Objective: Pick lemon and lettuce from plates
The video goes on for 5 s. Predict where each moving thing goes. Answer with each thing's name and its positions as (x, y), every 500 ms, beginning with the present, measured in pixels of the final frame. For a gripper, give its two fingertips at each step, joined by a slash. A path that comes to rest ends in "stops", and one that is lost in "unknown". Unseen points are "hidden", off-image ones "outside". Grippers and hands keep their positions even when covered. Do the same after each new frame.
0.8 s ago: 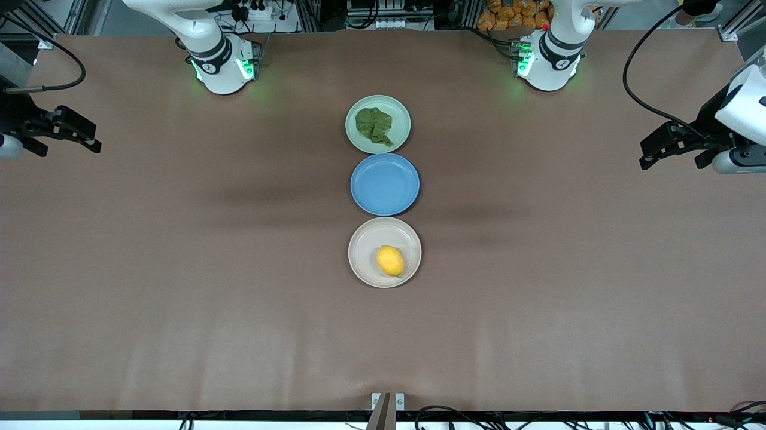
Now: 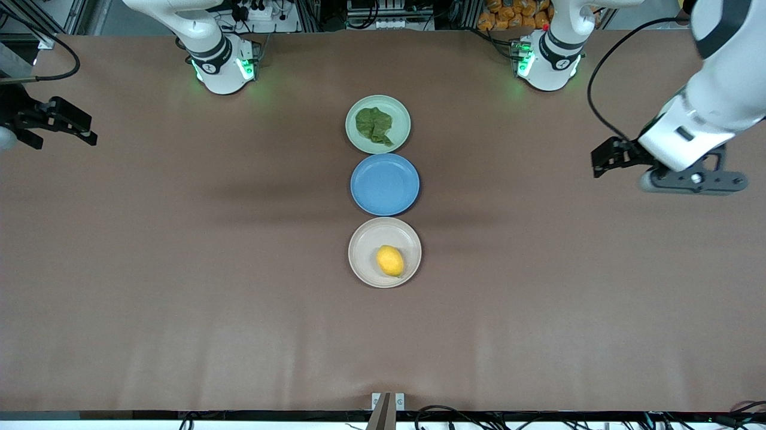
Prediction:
yellow lemon: (390, 260) (390, 260) (390, 260) (390, 260) (390, 260) (390, 261) (390, 262) (390, 263) (392, 263) (408, 260) (450, 257)
robot's left gripper: (598, 174)/(647, 176) (537, 188)/(581, 190) (477, 210)/(517, 210) (425, 230)/(462, 225) (382, 242)/(416, 234) (378, 248)/(410, 242) (375, 260)/(405, 254) (378, 262)/(402, 257) (375, 263)/(397, 259) (393, 259)/(416, 253) (438, 255)/(462, 251)
robot's right gripper: (46, 145)/(95, 142) (64, 159)/(111, 154) (138, 164)/(183, 162) (212, 145)/(255, 146) (283, 125)/(323, 126) (336, 110)/(370, 109) (349, 118)/(380, 116) (360, 114)/(389, 113) (361, 125)/(389, 124) (373, 129)/(388, 129) (380, 133)/(381, 133)

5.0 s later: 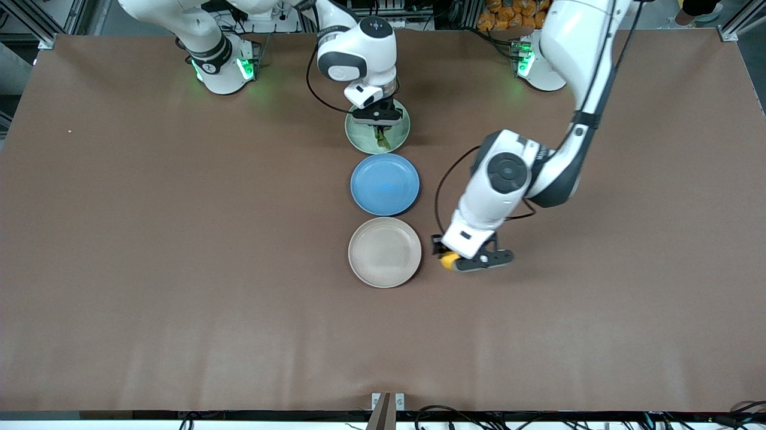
yellow lemon: (452, 257) (513, 258) (560, 255) (570, 247) stops
green lettuce leaf: (381, 134) (372, 141) (350, 160) (283, 203) (222, 231) (194, 243) (191, 247) (189, 250) stops
robot's left gripper: (441, 255)/(465, 251) (495, 256)/(519, 254) (554, 251)/(579, 253) (555, 248)/(584, 250) (568, 253)/(602, 254) (597, 239)/(637, 241) (622, 203)/(668, 206) (634, 179)/(683, 183) (635, 168)/(685, 172) stops
robot's right gripper: (380, 133)/(381, 133) (377, 134)/(379, 134) (354, 152)/(356, 152) (283, 201)/(285, 201) (211, 230)/(213, 230) (188, 245)/(190, 245) (182, 249)/(184, 250) (182, 252)/(184, 252) (169, 257)/(183, 260) (140, 263)/(173, 272) (135, 265)/(168, 275)

